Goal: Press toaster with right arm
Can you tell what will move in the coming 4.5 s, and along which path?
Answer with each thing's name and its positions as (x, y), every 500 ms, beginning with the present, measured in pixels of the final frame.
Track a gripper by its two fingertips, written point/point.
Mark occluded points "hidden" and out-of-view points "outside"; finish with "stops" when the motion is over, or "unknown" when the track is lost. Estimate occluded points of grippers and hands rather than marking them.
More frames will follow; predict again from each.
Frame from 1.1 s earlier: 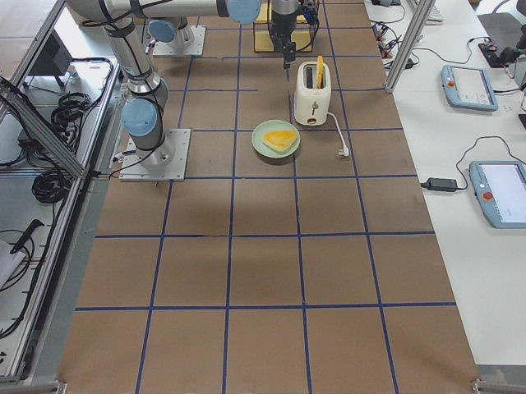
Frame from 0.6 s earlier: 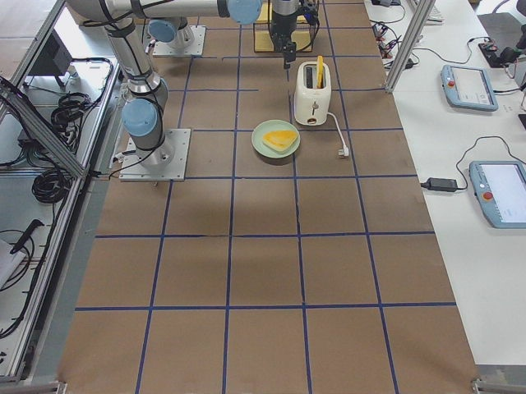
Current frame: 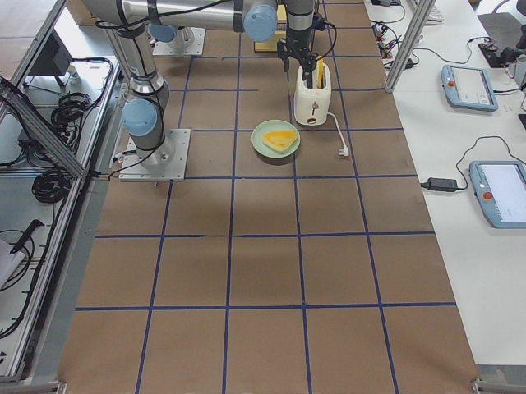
black robot gripper: (308, 84)/(287, 71) (315, 96)/(305, 91) (318, 106)/(317, 105) (317, 109)/(315, 108) (316, 113)/(314, 112) (316, 116)/(314, 115) (316, 119)/(315, 118) (304, 104)/(300, 98) (290, 88)/(284, 75) (282, 78)/(275, 61)

